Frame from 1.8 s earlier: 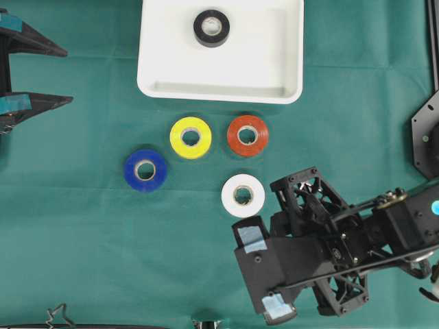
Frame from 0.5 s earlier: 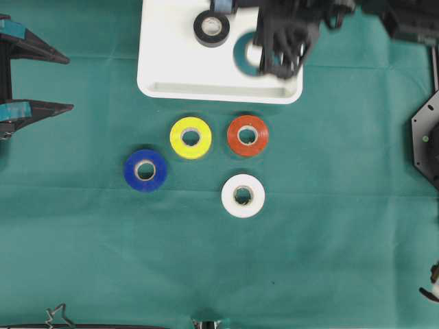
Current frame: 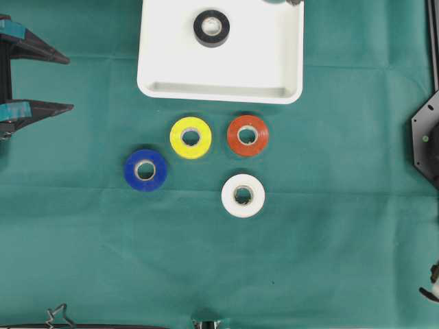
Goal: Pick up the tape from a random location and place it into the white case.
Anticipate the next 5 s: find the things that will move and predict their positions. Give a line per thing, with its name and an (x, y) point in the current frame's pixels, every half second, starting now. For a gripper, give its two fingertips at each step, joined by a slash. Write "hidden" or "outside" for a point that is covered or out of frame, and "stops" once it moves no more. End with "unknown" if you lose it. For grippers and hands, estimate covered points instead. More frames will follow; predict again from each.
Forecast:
teal tape roll: (274, 0) (270, 0) (270, 0) (270, 0) (273, 3) (270, 21) (266, 33) (266, 36) (266, 36) (266, 36) hidden
robot's right gripper: outside outside outside outside outside (269, 17)/(276, 5) (262, 26)/(269, 15) (258, 37)/(277, 5) (260, 32)/outside outside (241, 53)/(255, 9)

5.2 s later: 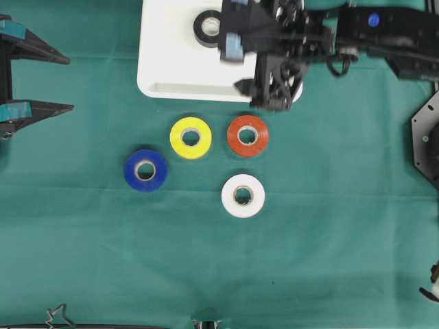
robot's left gripper: (69, 57)/(73, 112) (69, 57)/(73, 112) (69, 57)/(73, 112) (69, 58)/(73, 113) (69, 60)/(72, 114) (72, 83)/(68, 138) (82, 90)/(77, 145) (134, 93)/(131, 147) (209, 94)/(207, 150) (249, 95)/(246, 152) (255, 96)/(253, 152)
robot's right gripper: (231, 88)/(241, 41) (259, 96)/(266, 48) (321, 103)/(327, 52) (335, 120)/(340, 74) stops

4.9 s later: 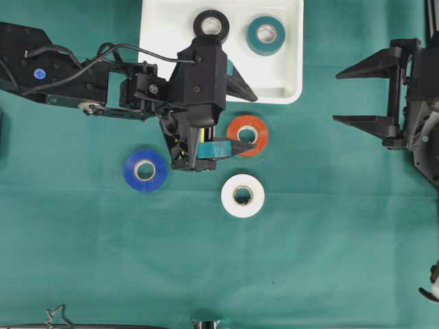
robot's left gripper: (255, 96)/(253, 152) (258, 102)/(257, 156) (260, 106)/(257, 160) (262, 107)/(256, 162) (266, 114)/(240, 163) (266, 115)/(237, 162) (266, 115)/(238, 162) (264, 124)/(238, 168) (257, 134)/(232, 173) (255, 132)/(231, 169) (252, 133)/(229, 168)

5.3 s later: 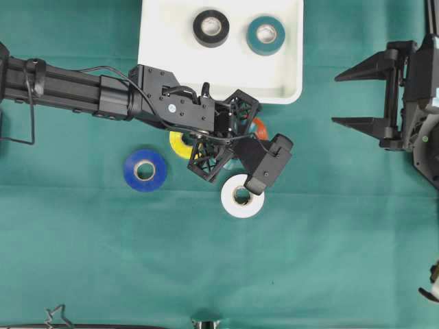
red tape roll: (247, 136) (246, 134) (250, 126) (253, 118) (255, 112) (254, 109) (254, 108) (254, 108) (248, 91) (232, 49) (199, 27)
robot's left gripper: (245, 145)/(238, 155) (244, 145)/(238, 154) (242, 145)/(235, 154) (249, 133)/(241, 144) (252, 123)/(244, 136) (249, 123)/(240, 136) (248, 123)/(240, 136) (248, 123)/(240, 136) (251, 103)/(243, 117) (245, 30)/(240, 45) (211, 23)/(207, 37)

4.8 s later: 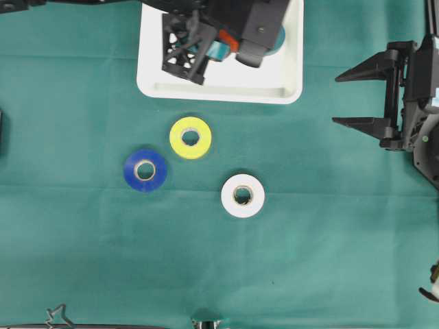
red tape roll: (217, 32) (168, 21) (165, 19) (165, 19) (165, 21) (169, 37) (173, 47) (176, 55) stops
robot's left gripper: (232, 32)/(227, 46) (187, 26)/(183, 40) (187, 24)/(184, 38) (187, 24)/(184, 38) (186, 24)/(183, 38) (186, 47)/(183, 60) (183, 57)/(181, 68) (179, 59)/(177, 71) (186, 42)/(177, 84) (187, 30)/(176, 78) (180, 19)/(171, 71)

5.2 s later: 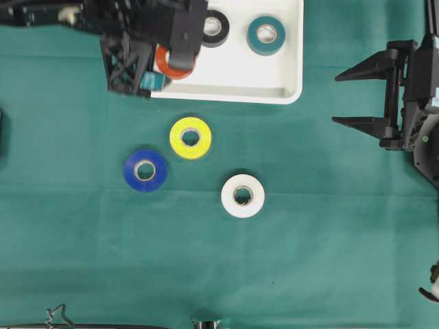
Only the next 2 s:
robot's left gripper: (181, 33)/(172, 85) (178, 61)/(167, 112) (162, 50)/(155, 106) (134, 42)/(132, 101) (124, 51)/(125, 108)

